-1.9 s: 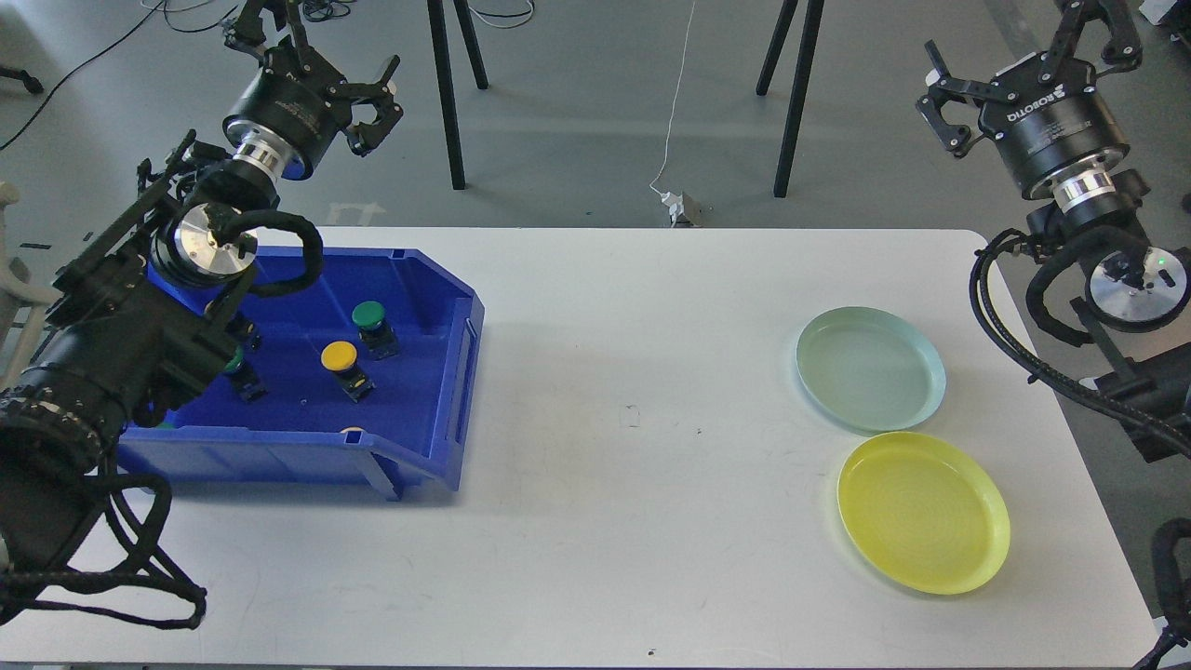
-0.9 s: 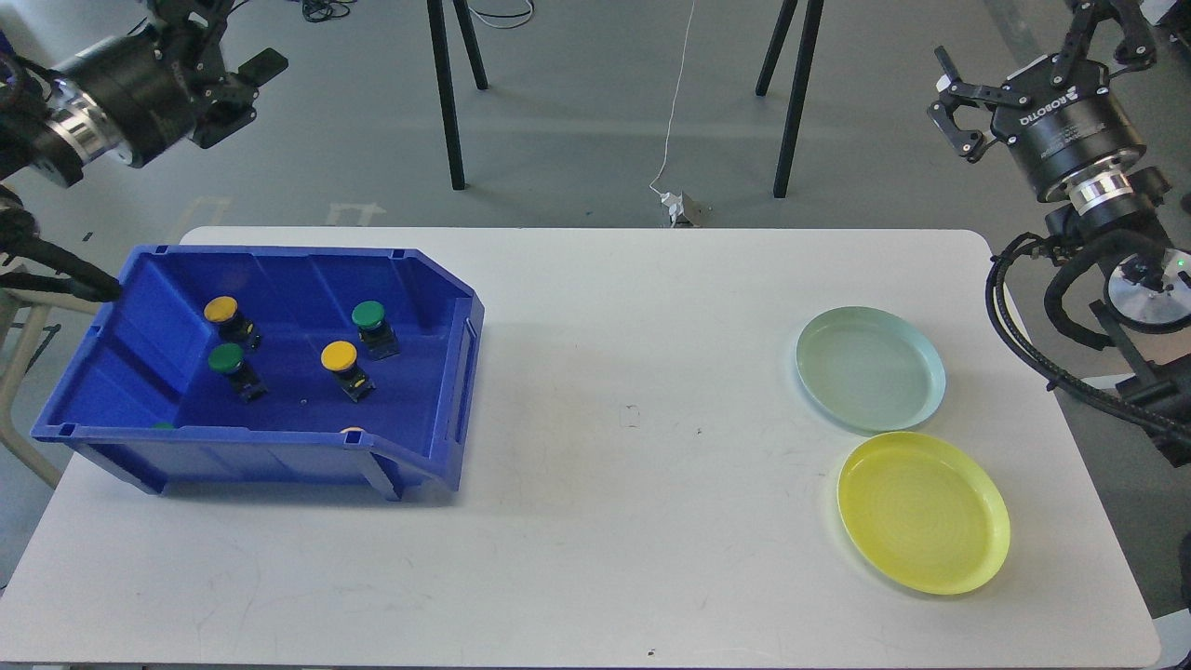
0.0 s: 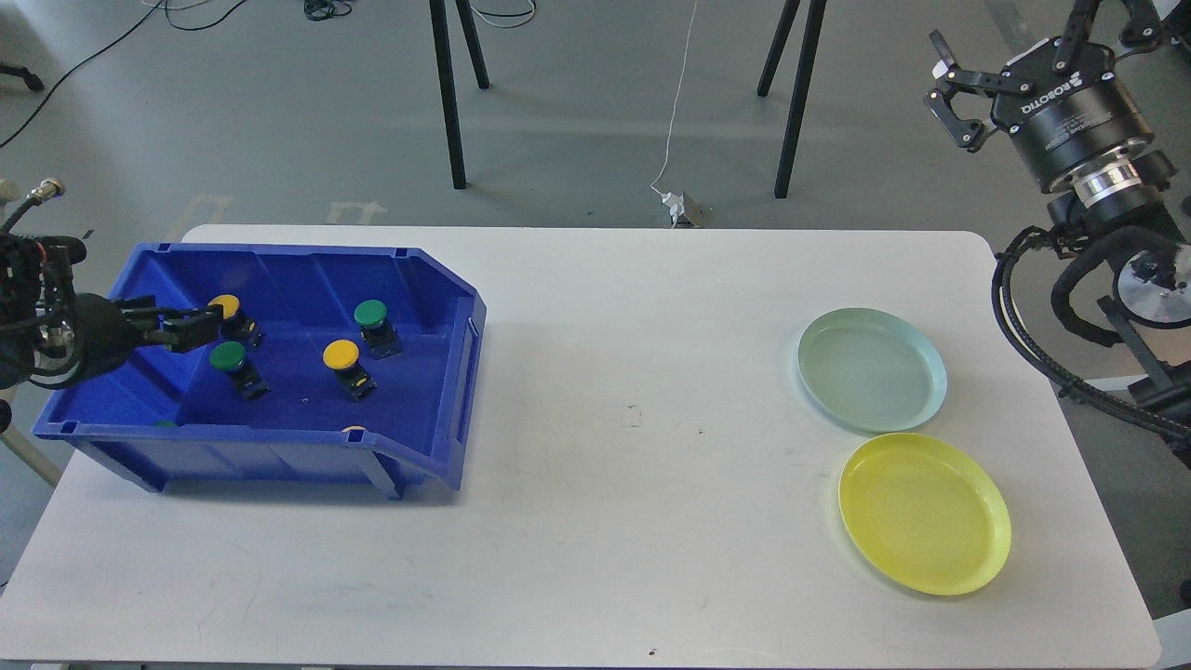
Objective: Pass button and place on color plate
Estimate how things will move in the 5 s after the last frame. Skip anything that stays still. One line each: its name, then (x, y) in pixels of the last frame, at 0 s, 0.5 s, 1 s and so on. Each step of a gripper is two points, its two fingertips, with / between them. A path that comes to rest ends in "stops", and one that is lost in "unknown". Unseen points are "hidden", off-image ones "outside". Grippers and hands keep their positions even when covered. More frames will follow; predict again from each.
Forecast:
green push button: (238, 372) (238, 372) (238, 372) (238, 372) (235, 369) (240, 354) (224, 212) (396, 86) (579, 86) (615, 88) (620, 89)
robot's left gripper: (206, 321)/(142, 316) (233, 344)/(171, 338) (244, 357)/(182, 353) (239, 361)/(194, 359) (230, 357)/(201, 356) (230, 338)/(211, 337) (190, 221)/(179, 220) (406, 43)/(399, 46) (568, 68)/(562, 71) (575, 72)/(570, 75) (581, 73)/(575, 76)
robot's right gripper: outside/(942, 29) outside/(938, 36) outside/(933, 40) outside/(936, 43) outside/(942, 48) outside/(946, 47) outside/(949, 42) (1008, 1)/(915, 82) (770, 42)/(719, 127) (652, 58)/(614, 138) (613, 86)/(606, 102)

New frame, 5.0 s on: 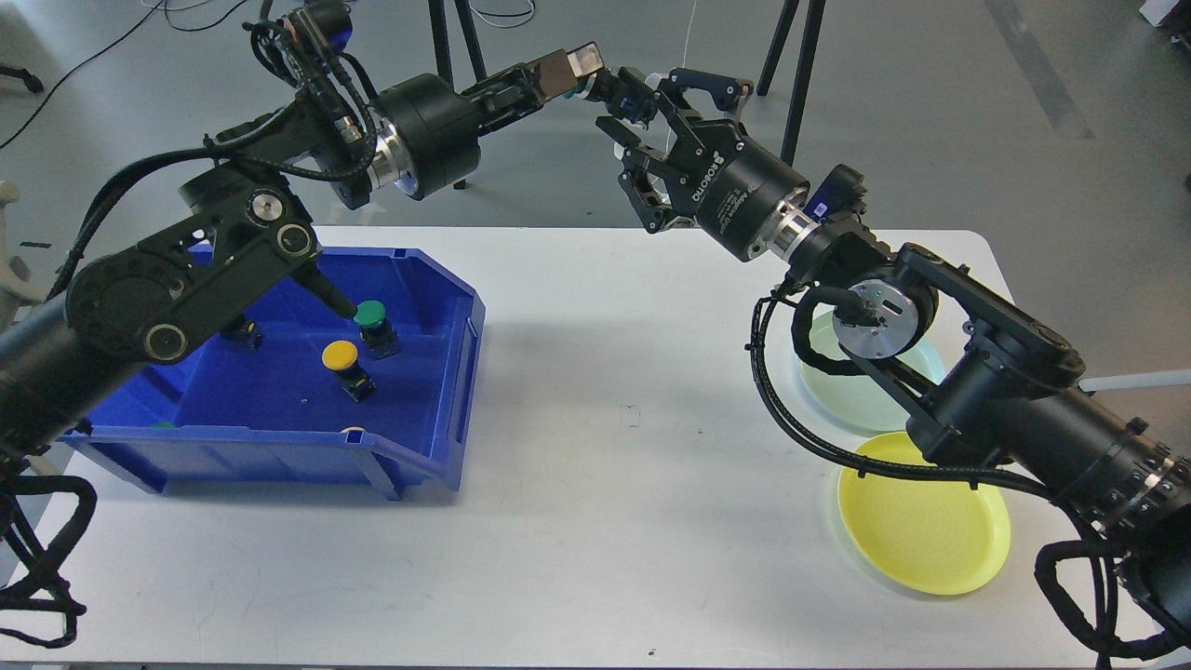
green push button: (620, 89) (638, 90) (738, 127) (858, 305) (877, 352) (878, 359) stops
robot's left gripper: (581, 73)/(575, 76) (590, 48)/(546, 75) outside/(510, 31) outside/(469, 39) outside/(463, 31) outside/(467, 33) outside/(452, 28) (432, 77)/(384, 96) (413, 237)/(356, 202) (369, 356)/(326, 321) (366, 363)/(325, 334)
robot's right gripper: (613, 86)/(606, 101) (621, 75)/(613, 92) (775, 129)/(767, 145) (903, 321)/(900, 334) (872, 349)/(867, 369) (886, 338)/(875, 384) (973, 175)/(929, 248) (1054, 41)/(971, 123) (1049, 49)/(966, 129) (1032, 59)/(951, 137) (1025, 63)/(946, 141)

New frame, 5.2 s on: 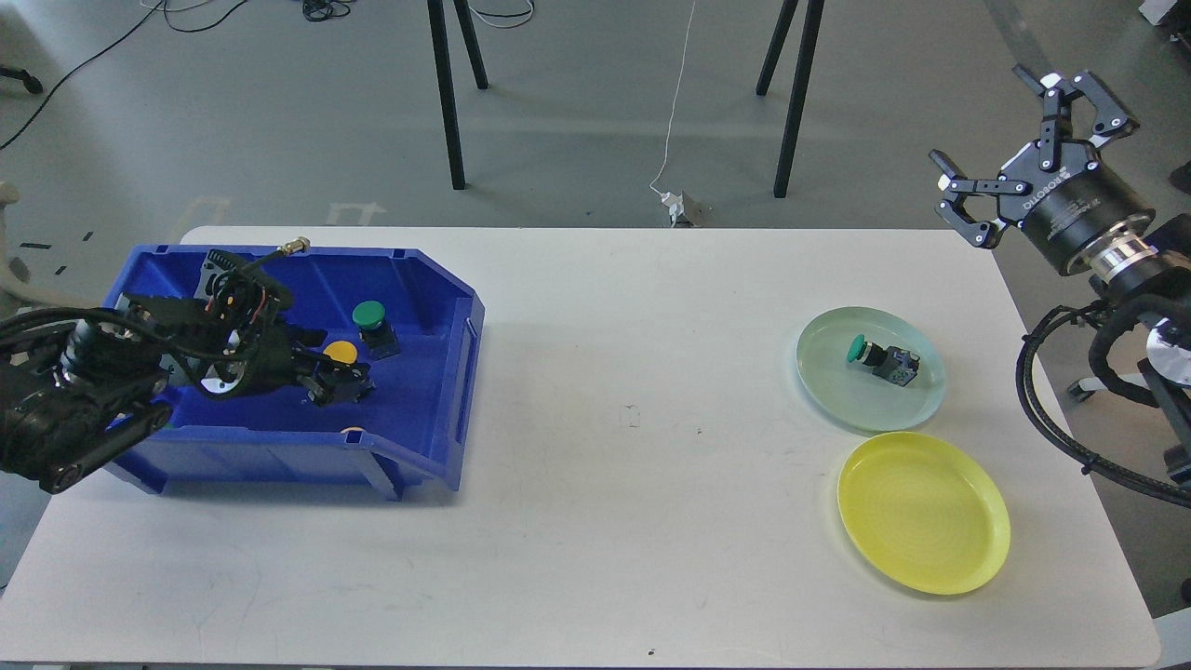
yellow push button: (346, 370) (346, 370) (329, 317) (363, 188) (547, 119) (612, 131) (651, 138) (653, 140) (672, 142) (773, 263) (896, 433)
robot's left gripper: (357, 369)/(319, 344) (346, 368)/(329, 356) (333, 349)/(316, 335) (349, 151)/(327, 140) (586, 120)/(569, 114) (630, 133)/(612, 127) (634, 136)/(617, 131) (633, 139)/(611, 131) (639, 133)/(583, 115) outside/(489, 43) outside/(395, 24)
robot's right gripper: (1016, 68)/(938, 145) (1012, 68)/(934, 144) (1014, 67)/(935, 143) (1012, 40)/(929, 121) (843, 89)/(784, 171) (702, 111)/(657, 191) (661, 130)/(645, 160) (659, 135)/(648, 156) (669, 126)/(657, 148) (847, 242)/(837, 262) (905, 417)/(901, 435)

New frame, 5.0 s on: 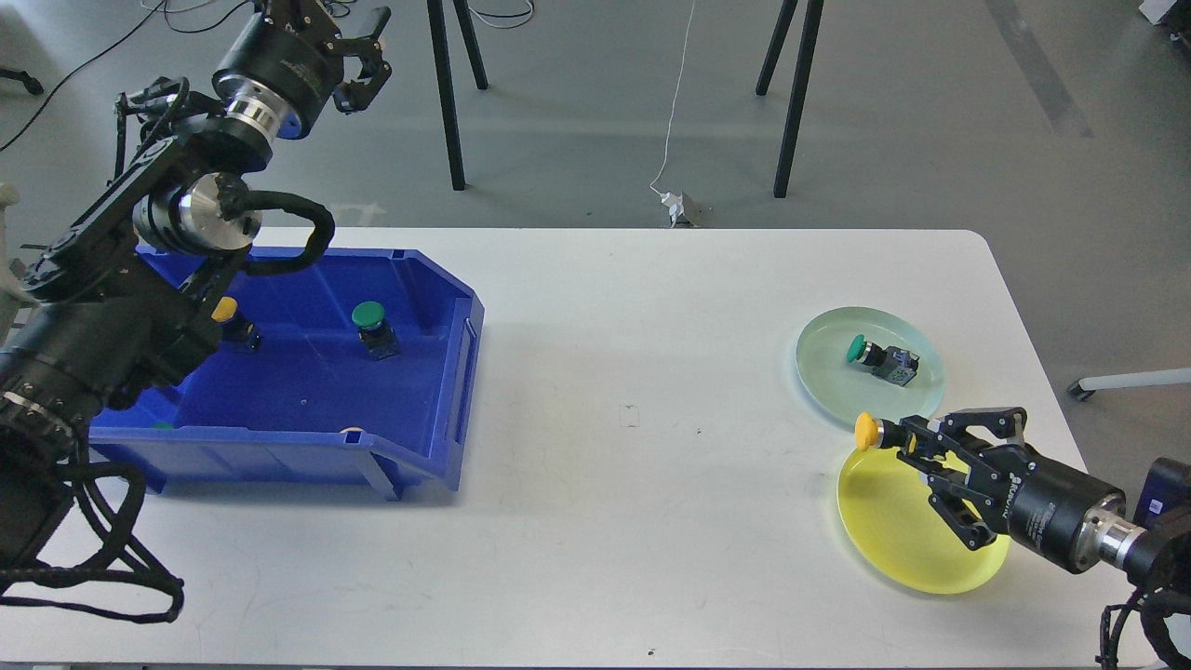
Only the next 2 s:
yellow push button: (901, 439) (931, 505) (926, 504) (927, 493) (927, 493)
robot's left gripper: outside/(391, 23) outside/(364, 25) outside/(364, 24) outside/(354, 20) outside/(351, 10)
robot's right gripper: (906, 421)/(902, 440) (940, 493)/(938, 517) (946, 465)/(937, 533) (1076, 209)/(1019, 290) outside/(962, 18)

